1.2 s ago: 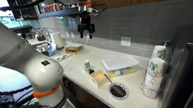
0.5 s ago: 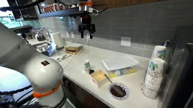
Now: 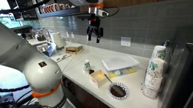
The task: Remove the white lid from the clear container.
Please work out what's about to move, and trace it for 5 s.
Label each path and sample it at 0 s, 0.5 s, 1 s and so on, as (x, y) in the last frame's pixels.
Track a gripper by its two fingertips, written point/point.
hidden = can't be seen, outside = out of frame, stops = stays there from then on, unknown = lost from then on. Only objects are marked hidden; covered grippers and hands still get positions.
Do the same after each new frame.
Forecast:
white plastic lid: (120, 62) (120, 62) (120, 62) (120, 62) (120, 62) (120, 62) (120, 62) (121, 62) (122, 61) (121, 59) (120, 56)
gripper: (99, 44)/(91, 41) (109, 51)/(103, 45) (114, 58)/(109, 51) (116, 65)/(112, 58) (119, 70)/(116, 63) (120, 71)/(117, 63) (119, 71)/(118, 66) (119, 69)/(119, 67) (120, 67)/(119, 65) (120, 63)/(119, 61) (119, 57)/(118, 56)

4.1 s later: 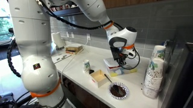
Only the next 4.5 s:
white plastic lid: (122, 61) (121, 58) (120, 56) (118, 55) (113, 56) (110, 57) stops
gripper: (120, 66)/(119, 64) (120, 61)/(119, 59) (118, 57)/(117, 55) (113, 58)/(112, 57) (109, 59)/(108, 58) (110, 61)/(108, 59) (113, 60)/(109, 55) (117, 57)/(113, 53) (116, 57)/(112, 51) (113, 58)/(110, 52)

